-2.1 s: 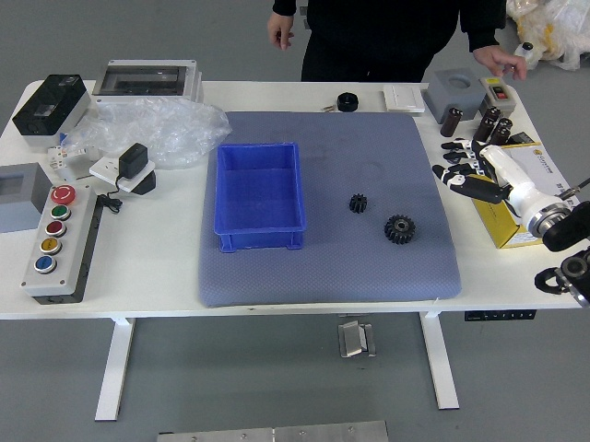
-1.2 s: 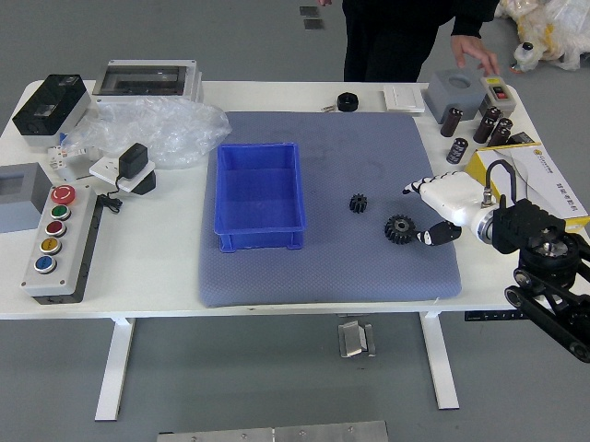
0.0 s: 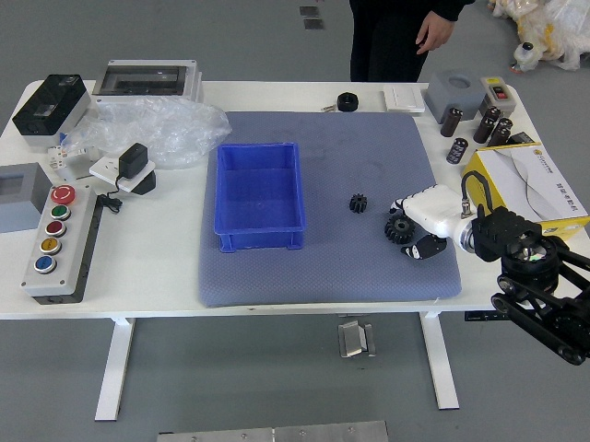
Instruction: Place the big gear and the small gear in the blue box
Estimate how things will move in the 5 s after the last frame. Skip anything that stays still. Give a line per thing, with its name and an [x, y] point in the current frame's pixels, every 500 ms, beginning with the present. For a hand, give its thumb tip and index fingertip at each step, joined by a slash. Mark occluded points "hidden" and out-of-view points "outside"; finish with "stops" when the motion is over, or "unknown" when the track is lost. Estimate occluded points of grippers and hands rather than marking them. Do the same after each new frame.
big black gear: [400, 229] [402, 233] [400, 226] [400, 211] [382, 174] [317, 149] [272, 166] [269, 200] [276, 228] stops
white robot hand: [402, 250]/[391, 211] [402, 251]/[395, 217] [398, 240]/[396, 211] [398, 225]/[396, 196] [381, 189]/[379, 158] [316, 166]/[313, 133] [270, 181]/[266, 146] [263, 192]/[256, 143] [293, 196]/[285, 138] [339, 205]/[335, 167] [351, 208]/[347, 179]
human hand on the left: outside outside [331, 12]/[323, 13] [338, 36]/[331, 33] [325, 33]/[319, 27] [306, 25]/[301, 21] [301, 26]/[297, 23] outside outside outside outside
human hand on the right: [417, 43]/[418, 53] [418, 44]/[419, 54] [435, 63]/[438, 73] [463, 73]/[473, 82] [440, 71]/[444, 78] [406, 70]/[414, 74] [398, 62]/[407, 69] outside outside outside outside

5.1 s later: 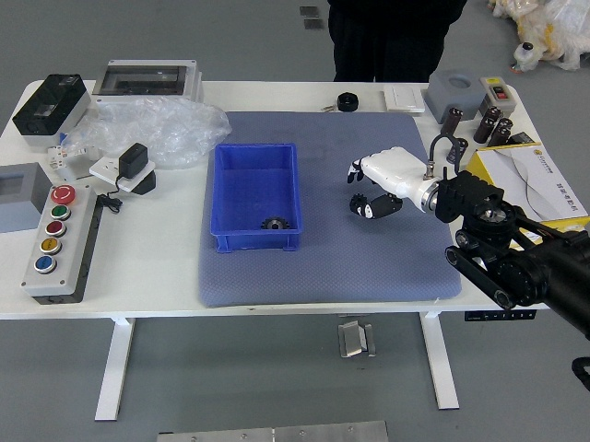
small black gear: [359, 203] [359, 203] [359, 203] [359, 203] [359, 204] [360, 203] [366, 195] [364, 179] [334, 159] [281, 152] [272, 186]
white robot hand: [354, 208]/[349, 181] [355, 215]/[351, 190] [355, 215]/[353, 193] [355, 215]/[353, 194] [355, 216]/[352, 195] [358, 213]/[354, 194] [363, 202]/[359, 185] [362, 187]/[358, 169] [334, 169]/[327, 149] [282, 163]/[274, 142] [259, 175]/[254, 152]

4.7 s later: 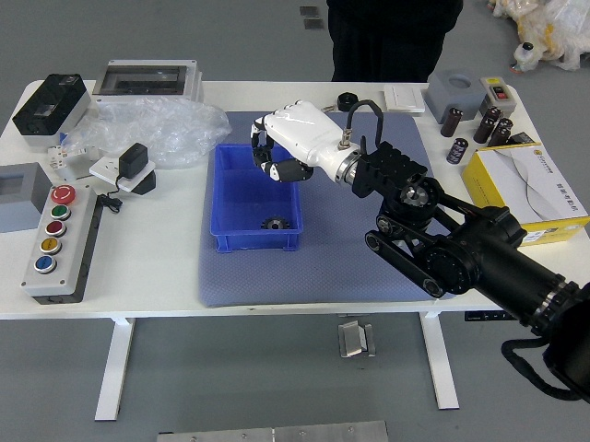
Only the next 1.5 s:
small black gear: [262, 156] [278, 206] [283, 199] [283, 199]
white robot hand: [263, 166]/[254, 146] [257, 180]/[254, 156] [294, 152]/[302, 105] [404, 123]/[416, 98]

